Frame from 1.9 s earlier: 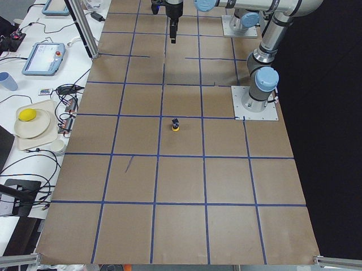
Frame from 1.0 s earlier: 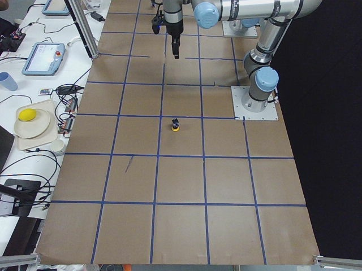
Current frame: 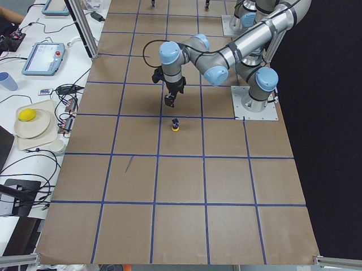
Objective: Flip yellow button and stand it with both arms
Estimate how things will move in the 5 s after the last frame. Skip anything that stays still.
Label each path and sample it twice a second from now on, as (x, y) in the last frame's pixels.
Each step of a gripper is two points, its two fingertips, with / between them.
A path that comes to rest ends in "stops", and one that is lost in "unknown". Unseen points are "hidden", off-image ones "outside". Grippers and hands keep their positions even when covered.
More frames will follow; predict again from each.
yellow push button with black body: (175, 125) (175, 125) (175, 125) (175, 125) (175, 119) (174, 111) (173, 102) (175, 75) (177, 47) hidden hidden
robot's left gripper: (173, 107)/(182, 94) (170, 123)/(183, 114) (169, 125)/(184, 119) (170, 126)/(184, 121) (171, 127)/(182, 123) (173, 124)/(178, 122) (171, 103)/(177, 100) (172, 63)/(177, 59) (174, 40)/(179, 36) (175, 26)/(179, 21) (177, 13)/(180, 7)

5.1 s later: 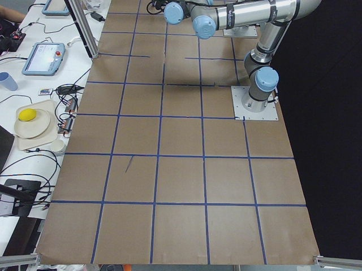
robot's left gripper: (177, 11)/(180, 5) outside outside outside outside outside outside outside (179, 0)/outside (178, 19)/(183, 1) (177, 37)/(179, 20)
robot's right gripper: outside outside outside outside outside outside outside outside outside outside (181, 5)/(182, 4)

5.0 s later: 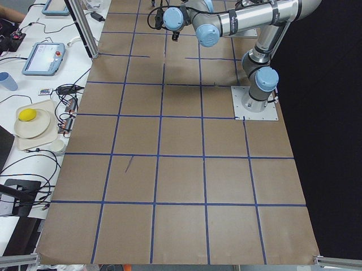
robot's left gripper: (177, 36)/(180, 18) (174, 46)/(178, 31) (171, 50)/(175, 38) (171, 43)/(175, 32) (171, 41)/(175, 30) (169, 38)/(172, 28) stops
robot's right gripper: (181, 4)/(182, 3) (179, 7)/(179, 4) (177, 2)/outside outside outside (175, 1)/outside (175, 3)/(173, 1) (178, 6)/(175, 4) (178, 6)/(176, 4) outside outside

